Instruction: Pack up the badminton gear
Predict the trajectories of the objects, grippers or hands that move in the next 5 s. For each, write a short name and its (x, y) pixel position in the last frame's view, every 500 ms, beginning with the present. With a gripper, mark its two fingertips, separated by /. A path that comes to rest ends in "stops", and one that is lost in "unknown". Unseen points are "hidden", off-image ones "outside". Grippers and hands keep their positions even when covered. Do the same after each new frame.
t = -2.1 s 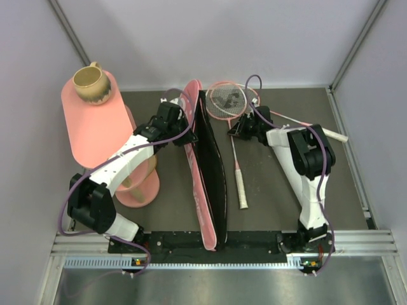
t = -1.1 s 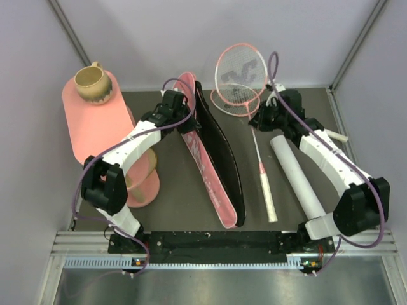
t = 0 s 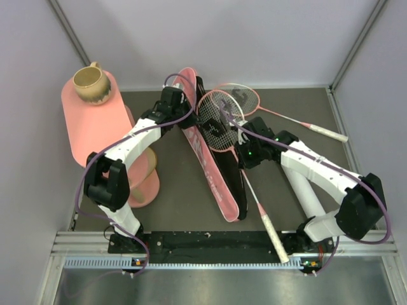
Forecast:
pink and black racket bag: (211, 146) (212, 148) (212, 145) (216, 145) (221, 140) (217, 153) (214, 159) stops
pink badminton racket: (243, 170) (229, 158) (218, 146) (214, 142) (217, 139) (212, 148) (209, 154) stops
robot's left gripper: (200, 122)/(200, 122) (202, 126)/(202, 126) (206, 126)/(206, 126) (209, 126)/(209, 126) (213, 121)/(213, 121) (208, 133)/(208, 133) (207, 138)/(207, 138) (207, 135)/(207, 135) (204, 137)/(204, 137) stops
robot's right gripper: (240, 167)/(240, 167) (220, 150)/(220, 150) (209, 132)/(209, 132) (210, 133)/(210, 133) (215, 127)/(215, 127) (207, 137)/(212, 135) (231, 107)/(245, 103) (265, 90)/(283, 86) (270, 106)/(280, 102) (269, 116)/(275, 113) (265, 117)/(267, 116)

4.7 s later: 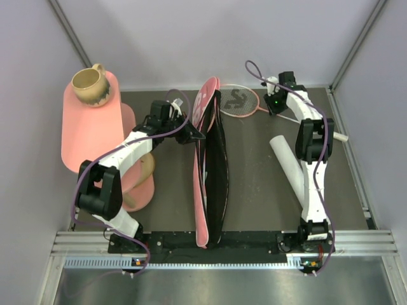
pink and black racket bag: (211, 159) (211, 159) (210, 158) (208, 157) (206, 155) (206, 152) (209, 148) (210, 146) (211, 143) stops
pink badminton racket: (206, 154) (206, 154) (205, 153) (203, 152) (200, 150) (200, 147) (205, 143) (206, 141) (206, 139) hidden hidden
pink badminton racket: (277, 114) (273, 118) (277, 117) (294, 105) (300, 83) (281, 75) (244, 96) (224, 123) (220, 150) (221, 160) (223, 145)
robot's left gripper: (204, 137)/(204, 137) (204, 137)/(204, 137) (203, 137)/(203, 137) (201, 136)/(201, 136) (192, 133)/(192, 133) (192, 128)/(192, 128) (200, 125)/(200, 125) (201, 123)/(201, 123) (199, 117)/(199, 117) stops
robot's right gripper: (270, 115)/(273, 113) (264, 118)/(265, 117) (268, 116)/(269, 115) (291, 98)/(291, 98) (309, 77)/(309, 77) (279, 71)/(279, 71) (244, 97)/(244, 97) (218, 118)/(218, 118) (217, 142)/(217, 142) (217, 155)/(217, 155) (222, 145)/(222, 145)

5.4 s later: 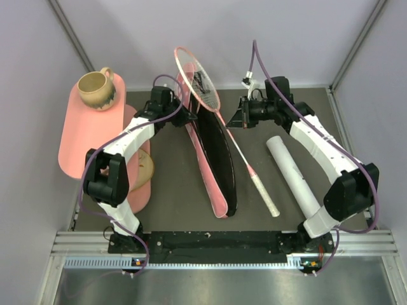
pink and black racket bag: (208, 141) (207, 141) (206, 141) (205, 143) (205, 143) (202, 142) (200, 143) (203, 144) (210, 145) (214, 146) (224, 149)
pink badminton racket: (226, 128) (248, 155) (260, 157) (265, 158) (265, 157) (258, 148) (254, 151) (246, 157) (244, 159) (241, 162) (232, 153)
robot's left gripper: (195, 118)/(195, 118) (194, 118)/(194, 118) (194, 119)/(194, 119) (195, 121)/(195, 121) (195, 121)/(195, 121) (192, 118)/(192, 118) (192, 120)/(192, 120) (198, 121)/(198, 121) (207, 122)/(207, 122) (209, 123)/(209, 123) (223, 129)/(223, 129)
robot's right gripper: (226, 126)/(226, 126) (235, 136)/(238, 136) (246, 149)/(260, 147) (259, 153)/(268, 152) (262, 154)/(263, 154) (257, 146)/(257, 146) (251, 145)/(251, 145) (247, 157)/(247, 157) (242, 158)/(242, 158) (241, 162)/(241, 162) (227, 136)/(227, 136)

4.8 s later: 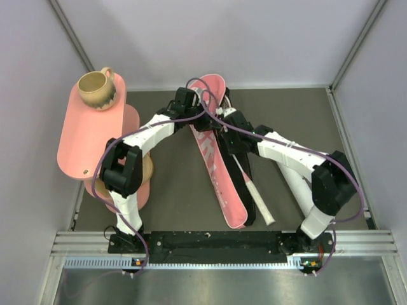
pink and black racket bag: (223, 150) (228, 148) (234, 152) (237, 156) (234, 158) (229, 158) (227, 159) stops
pink badminton racket: hidden (226, 146) (230, 149) (231, 153) (229, 154) (225, 155) (226, 156) stops
pink badminton racket: (233, 154) (230, 150) (231, 150) (232, 153) (229, 154) (225, 155) (227, 156) stops
robot's left gripper: (220, 127)/(220, 127) (225, 124)/(225, 124) (229, 128)/(229, 128) (233, 133)/(233, 133) (232, 134)/(232, 134) (230, 140)/(234, 139) (229, 148)/(239, 150) (231, 150)/(231, 150) (230, 151)/(230, 151) stops
robot's right gripper: (230, 148)/(230, 148) (226, 136)/(226, 136) (227, 145)/(238, 144) (248, 145)/(264, 144) (247, 148)/(251, 148) (239, 141)/(239, 141) (232, 139)/(232, 139) (233, 139)/(235, 141) (243, 117)/(251, 121) (242, 106)/(249, 110) (243, 97)/(251, 102)

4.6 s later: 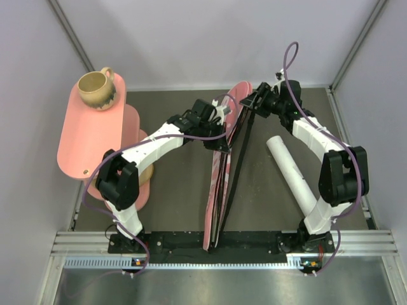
pink and black racket bag: (228, 161) (227, 161) (227, 161) (227, 162) (226, 162) (226, 162) (225, 163) (223, 164) (221, 165) stops
robot's right gripper: (241, 102)/(248, 107) (244, 95)/(250, 99) (245, 98)/(247, 99) (245, 100)/(247, 101) (245, 103)/(246, 103) (245, 103)/(245, 104) (244, 102)/(247, 104) (245, 103)/(248, 105) (243, 105)/(246, 107) (243, 108)/(244, 109) (242, 111)/(242, 111)

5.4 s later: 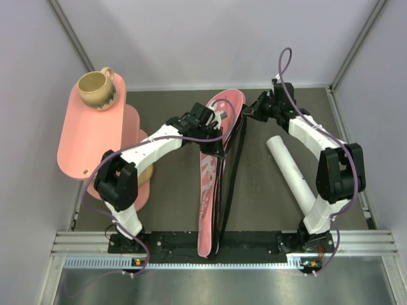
pink and black racket bag: (219, 168) (220, 166) (221, 163) (223, 164) (224, 165) (224, 165) (223, 165) (222, 164) (220, 165) (220, 164) (224, 161)
robot's left gripper: (225, 157)/(225, 157) (226, 155)/(226, 155) (226, 152)/(226, 152) (226, 153)/(226, 153) (225, 155)/(225, 155) (225, 155)/(225, 155) (222, 152)/(228, 153) (228, 118)/(237, 117) (237, 118)/(237, 118) (240, 118)/(240, 118) (237, 113)/(237, 113)
robot's right gripper: (243, 113)/(243, 113) (234, 132)/(234, 132) (235, 142)/(236, 142) (236, 126)/(243, 128) (232, 132)/(236, 131) (232, 134)/(233, 134) (231, 133)/(231, 133) (231, 133)/(231, 133) (230, 133)/(230, 133) (213, 168)/(213, 168) (197, 224)/(197, 224)

